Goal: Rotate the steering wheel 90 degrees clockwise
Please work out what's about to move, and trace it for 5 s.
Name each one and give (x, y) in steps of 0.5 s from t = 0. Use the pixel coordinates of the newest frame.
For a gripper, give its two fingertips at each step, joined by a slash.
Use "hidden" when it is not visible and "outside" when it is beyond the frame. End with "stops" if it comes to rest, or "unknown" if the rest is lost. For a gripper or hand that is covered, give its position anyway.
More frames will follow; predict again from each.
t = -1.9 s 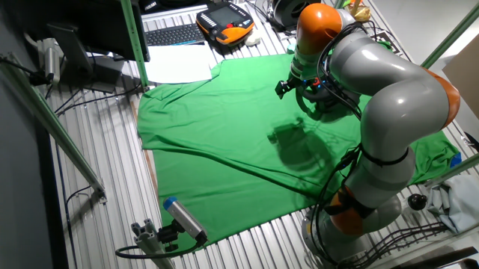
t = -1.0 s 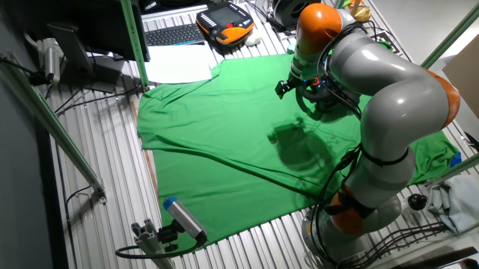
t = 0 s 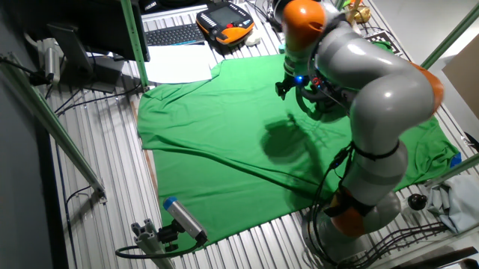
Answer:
gripper: (283, 98)/(297, 93) (287, 98)/(293, 95) (290, 97)/(290, 97) (290, 97)/(290, 97) (290, 96)/(290, 96) (290, 96)/(290, 96) (294, 91)/(294, 91) (304, 79)/(304, 79) (313, 79)/(313, 79) (324, 76)/(324, 76) (328, 75)/(328, 75)

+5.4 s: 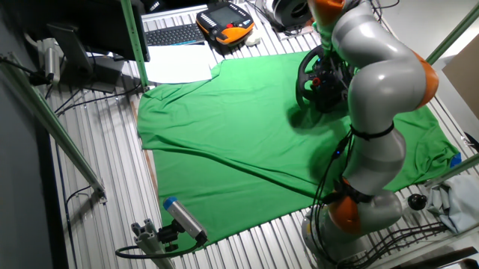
gripper: (333, 71)/(333, 71) (341, 63)/(342, 63) (339, 64)/(348, 60) (341, 61)/(357, 54) (344, 60)/(355, 55) stops

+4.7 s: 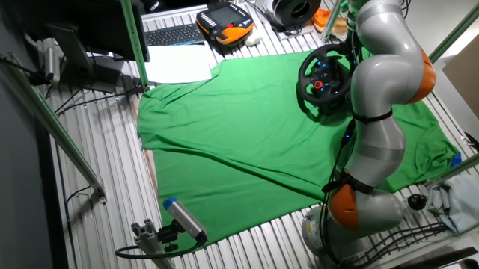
gripper: (347, 59)/(353, 56) (348, 60)/(354, 57) (349, 62)/(354, 60) (349, 64)/(354, 62) (349, 66)/(354, 64) (347, 68)/(353, 66) (345, 72)/(350, 70) (343, 74)/(348, 72) (344, 74)/(346, 74) (343, 76)/(343, 76) (343, 76)/(343, 76)

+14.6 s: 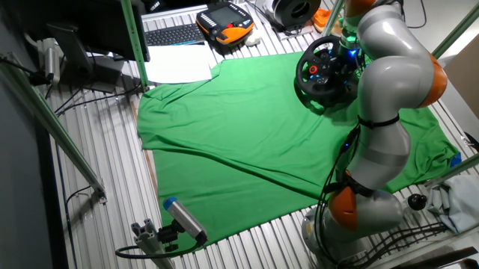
gripper: (337, 78)/(343, 77) (336, 77)/(343, 78) (338, 77)/(345, 79) (339, 76)/(350, 79) (341, 75)/(351, 79) (343, 76)/(349, 78) (343, 78)/(349, 80) (342, 79)/(349, 81) (342, 81)/(348, 83) stops

